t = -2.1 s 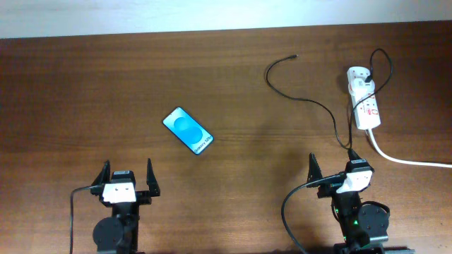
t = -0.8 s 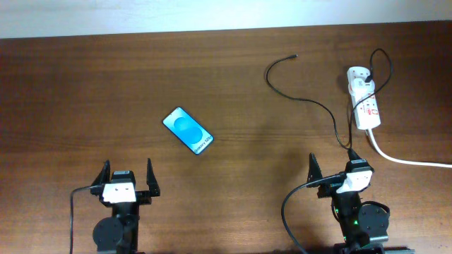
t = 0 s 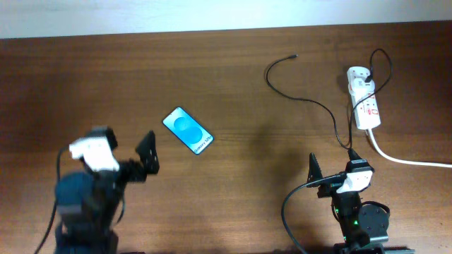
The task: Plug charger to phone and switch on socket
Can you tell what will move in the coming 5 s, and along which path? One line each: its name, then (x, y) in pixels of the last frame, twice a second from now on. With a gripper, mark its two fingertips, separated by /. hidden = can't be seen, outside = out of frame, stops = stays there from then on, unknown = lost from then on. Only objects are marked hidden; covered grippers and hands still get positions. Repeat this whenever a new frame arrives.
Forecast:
smartphone with blue screen: (188, 131) (188, 131) (188, 131) (188, 131) (188, 131) (188, 131) (188, 131) (188, 131) (190, 134) (194, 135) (200, 133)
robot's left gripper: (111, 138)/(149, 135) (172, 108)/(202, 96) (154, 124)/(183, 104) (166, 116)/(190, 95) (174, 124)/(201, 106) (175, 136)/(199, 117) (175, 138)/(198, 119) (177, 142)/(197, 123) (179, 142)/(196, 125) (181, 143)/(198, 126) (191, 141)/(210, 124)

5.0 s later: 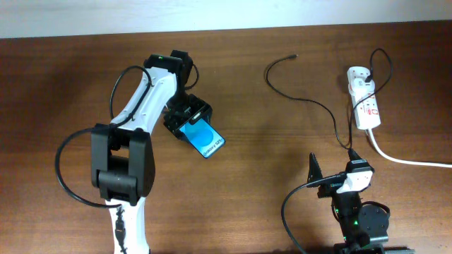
smartphone with blue screen: (199, 133) (216, 134) (222, 133) (222, 133) (223, 132) (223, 131) (223, 131) (223, 131) (223, 131) (224, 128) (256, 120)
robot's left gripper: (190, 141)/(209, 124) (211, 142)/(229, 124) (215, 141)/(233, 122) (216, 141)/(234, 121) (217, 140)/(235, 120) (217, 139)/(235, 119) (218, 139)/(235, 119) (218, 139)/(235, 119) (218, 139)/(235, 119) (217, 138)/(234, 118) (175, 123)/(198, 98)
robot's right gripper: (312, 149)/(350, 143) (313, 149)/(350, 143) (285, 170)/(304, 155) (303, 139)/(328, 138) (272, 138)/(307, 149) (254, 136)/(293, 143) (240, 138)/(269, 141) (219, 130)/(238, 131) (219, 128)/(230, 129) (225, 130)/(228, 130) (253, 113)/(253, 113)

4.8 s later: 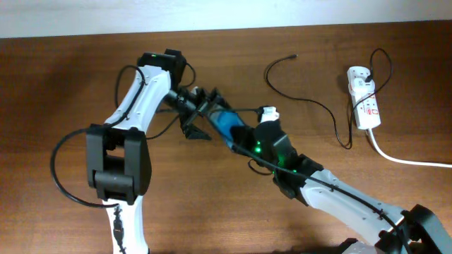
smartphone with blue screen: (226, 125) (286, 116) (272, 121) (223, 114) (210, 122) (202, 134) (197, 143) (195, 139) (192, 136) stops
black charger cable: (332, 104) (332, 104) (332, 104) (332, 104) (332, 104) (332, 104) (332, 105) (333, 106) (333, 107) (329, 116) (329, 117)
robot's left gripper: (213, 138)/(234, 112) (40, 127)/(84, 98) (150, 133)/(158, 110) (210, 132)/(210, 113) (210, 123)/(209, 116) (207, 124)/(207, 122) (190, 138)/(190, 137) (189, 127)/(189, 126) (188, 131)/(188, 130) stops
robot's right gripper: (233, 125)/(234, 125) (291, 115)/(291, 115) (280, 123)/(280, 123) (226, 109)/(226, 109) (211, 127)/(211, 127) (211, 126)/(218, 140) (283, 66)/(318, 79) (269, 38)/(291, 48) (276, 46)/(285, 51) (275, 103)/(286, 104) (268, 107)/(273, 107)

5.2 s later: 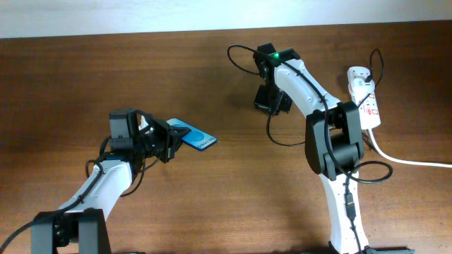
smartphone with blue screen: (191, 134) (184, 105) (205, 93) (214, 96) (208, 90) (208, 90) (208, 90) (207, 90) (208, 92) (209, 95) (211, 97)
black charger cable: (328, 117) (321, 121) (308, 138) (307, 136) (307, 136) stops
robot's left gripper: (189, 132)/(189, 131) (183, 104)/(183, 103) (212, 88)/(212, 88) (220, 92)/(220, 92) (212, 86)/(212, 85) (212, 85)/(212, 84) (212, 85)/(212, 84) (212, 85)/(212, 85) (209, 82)/(209, 81) (209, 81)/(209, 81) (217, 93)/(217, 93)
robot's right gripper: (268, 108)/(268, 108) (259, 111)/(259, 111) (235, 167)/(235, 167) (223, 142)/(224, 142) (224, 146)/(225, 146) (223, 148)/(223, 148) (221, 146)/(221, 146) (220, 147)/(221, 147) (216, 144)/(217, 144) (217, 141)/(218, 141) (226, 152)/(240, 142)

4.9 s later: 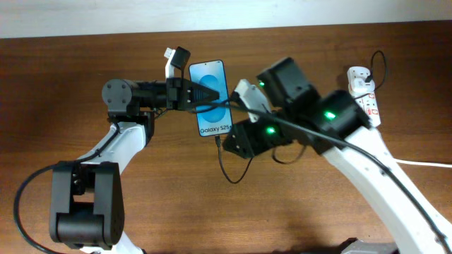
smartphone with blue screen: (210, 98) (211, 92) (208, 84) (228, 85) (235, 101) (225, 125) stops
black charger cable: (304, 138) (307, 136) (308, 135) (316, 132) (317, 133) (308, 137) stops
robot's left gripper: (217, 94)/(217, 94) (217, 90)/(217, 90) (214, 85)/(214, 85) (224, 84)/(224, 83) (234, 104)/(234, 104) (230, 125)/(231, 124) (215, 125)/(237, 120) (185, 130)/(212, 127) (98, 129)/(147, 130) (70, 210)/(123, 208) (53, 246)/(109, 244)
robot's right gripper: (224, 146)/(236, 138) (217, 140)/(226, 136) (217, 131)/(218, 131) (231, 135)/(259, 121) (342, 131)/(394, 126) (312, 118)/(365, 112) (311, 114)/(363, 111) (296, 115)/(315, 113) (399, 90)/(399, 90) (378, 80)/(378, 80) (375, 81)/(375, 81)

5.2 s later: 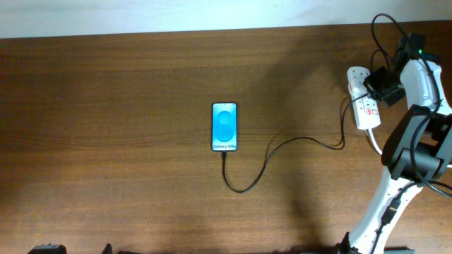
robot's left gripper: (53, 246)/(109, 244) outside outside outside outside (89, 182)/(132, 174) (118, 170)/(154, 166) stops
robot's right gripper: (371, 84)/(371, 84) (401, 77)/(401, 77) outside outside outside outside outside (440, 172)/outside (394, 130)/(437, 145) (372, 133)/(409, 142) (344, 140)/(376, 149)

